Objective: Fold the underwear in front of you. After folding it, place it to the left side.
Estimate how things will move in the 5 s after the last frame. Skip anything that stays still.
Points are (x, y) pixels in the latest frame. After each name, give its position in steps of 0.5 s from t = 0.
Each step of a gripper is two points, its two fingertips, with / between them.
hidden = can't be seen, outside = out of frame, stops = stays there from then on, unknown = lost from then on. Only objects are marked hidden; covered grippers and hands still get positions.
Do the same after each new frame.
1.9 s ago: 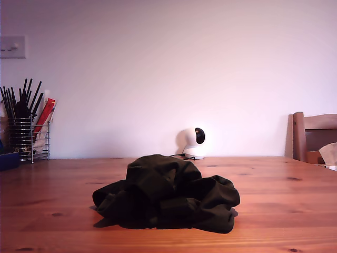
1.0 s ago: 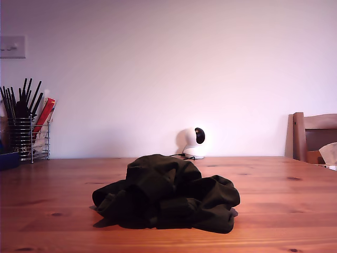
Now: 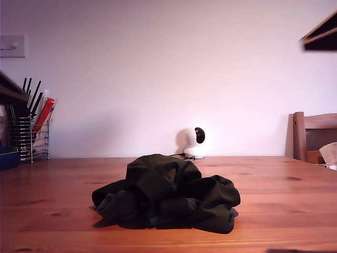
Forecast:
dark olive underwear: (167, 196) (167, 196) (167, 196) (167, 196) (168, 196) (169, 195) (174, 191) (180, 184) (183, 175) (185, 167) (193, 159)
robot's left gripper: (23, 95)/(23, 95) (77, 121)/(78, 120) (95, 169)/(110, 151) (89, 195)/(109, 178) (100, 202)/(120, 186) (111, 203)/(118, 197) (141, 154)/(142, 153) (171, 118)/(171, 117) (197, 98)/(197, 97) (211, 74)/(211, 73) (215, 43)/(216, 41)
robot's right gripper: (306, 41)/(306, 42) (235, 92)/(235, 93) (203, 121)/(203, 121) (200, 119)/(200, 119) (200, 118)/(200, 119) (200, 119)/(201, 119) (200, 121)/(201, 121) (188, 120)/(198, 125) (194, 128)/(207, 130) (193, 94)/(210, 95) (199, 91)/(216, 91)

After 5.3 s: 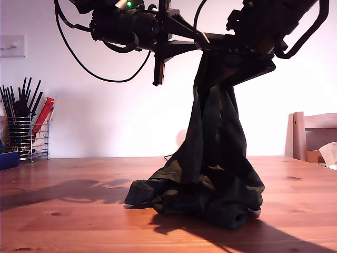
dark olive underwear: (205, 153) (202, 149) (204, 149) (211, 143) (221, 128) (223, 115) (222, 104) (219, 93) (210, 84) (202, 77) (199, 83)
robot's left gripper: (216, 40)/(216, 39) (220, 33)/(220, 32) (205, 34)/(206, 33) (194, 56)/(194, 55) (189, 53)/(189, 52) (188, 10)/(188, 9) outside outside outside outside outside
robot's right gripper: (203, 89)/(220, 87) (196, 107)/(213, 104) (209, 111)/(210, 111) (225, 110)/(226, 109) (229, 69)/(230, 68) (215, 68)/(223, 66) (184, 54)/(198, 56) (197, 64)/(212, 65) (206, 69)/(222, 69) (187, 71)/(205, 73) (198, 102)/(199, 102)

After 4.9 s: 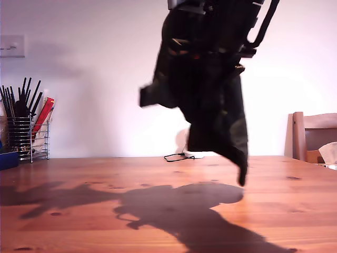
dark olive underwear: (199, 79) (197, 96) (190, 102) (212, 108) (205, 102) (185, 109) (176, 112) (174, 123) (173, 149) (172, 174) (165, 190)
robot's left gripper: outside outside outside (140, 12)/(140, 12) (131, 16)/(131, 16) (118, 38)/(119, 38) (109, 57)/(109, 57) (98, 97)/(98, 96) (90, 130)/(90, 130) (61, 186)/(62, 186) (44, 183)/(44, 182)
robot's right gripper: (192, 102)/(198, 102) (212, 99)/(213, 99) (236, 77)/(236, 77) (281, 77)/(281, 76) (269, 56)/(270, 55) (244, 57)/(244, 57) (233, 43)/(233, 43) (229, 99)/(230, 99) (243, 151)/(244, 151) (254, 194)/(254, 194) (259, 208)/(260, 208)

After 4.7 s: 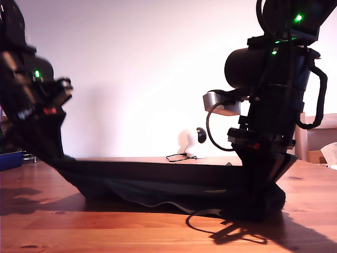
dark olive underwear: (171, 184) (161, 194) (155, 199) (150, 201) (150, 201) (152, 206) (152, 206) (152, 206) (152, 206) (147, 207) (143, 208)
robot's left gripper: (57, 168)/(58, 168) (31, 200)/(32, 199) (14, 207)/(15, 206) outside/(5, 208) (9, 200)/(26, 193) (53, 185)/(63, 177) (105, 174)/(105, 174) (114, 188)/(114, 188) (108, 207)/(108, 207) (87, 212)/(88, 211) (80, 204)/(80, 204)
robot's right gripper: (256, 204)/(256, 204) (263, 215)/(264, 215) (265, 220)/(265, 220) (269, 223)/(281, 224) (263, 181)/(276, 187) (259, 167)/(272, 169) (237, 148)/(238, 148) (241, 136)/(242, 136) (231, 151)/(231, 151) (224, 196)/(224, 196) (235, 204)/(235, 205)

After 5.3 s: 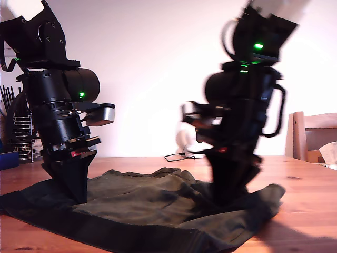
dark olive underwear: (145, 209) (149, 213) (154, 215) (159, 217) (161, 217) (161, 217) (159, 217) (156, 217) (150, 216) (143, 215) (136, 214)
robot's left gripper: (80, 203)/(81, 203) (92, 194)/(92, 194) (109, 193)/(109, 193) (114, 194)/(115, 194) (129, 158)/(129, 158) (128, 168)/(129, 168) (118, 216)/(118, 216) outside (36, 249)/(36, 249) (22, 238)/(22, 238) (56, 234)/(56, 234)
robot's right gripper: (218, 212)/(219, 212) (185, 225)/(186, 225) (118, 240)/(119, 240) (118, 228)/(119, 228) (160, 186)/(160, 186) (205, 184)/(205, 184) (214, 199)/(214, 199) (228, 213)/(228, 213) (234, 220)/(234, 220) (214, 221)/(214, 221) (209, 223)/(209, 223)

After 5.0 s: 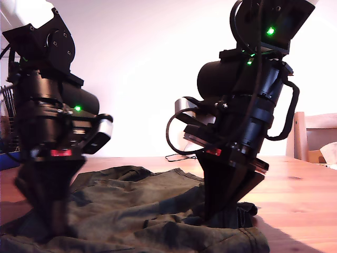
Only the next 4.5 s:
robot's left gripper: (56, 234)/(56, 234) (94, 169)/(94, 169) (67, 141)/(67, 141) (9, 152)/(9, 152) outside outside/(6, 213) outside/(20, 215) outside outside/(17, 227) outside/(13, 238)
robot's right gripper: (209, 223)/(209, 223) (193, 174)/(193, 174) (213, 141)/(214, 141) (237, 133)/(237, 134) (237, 153)/(256, 165) (233, 149)/(252, 161) (230, 145)/(249, 157) (227, 142)/(246, 154) stops

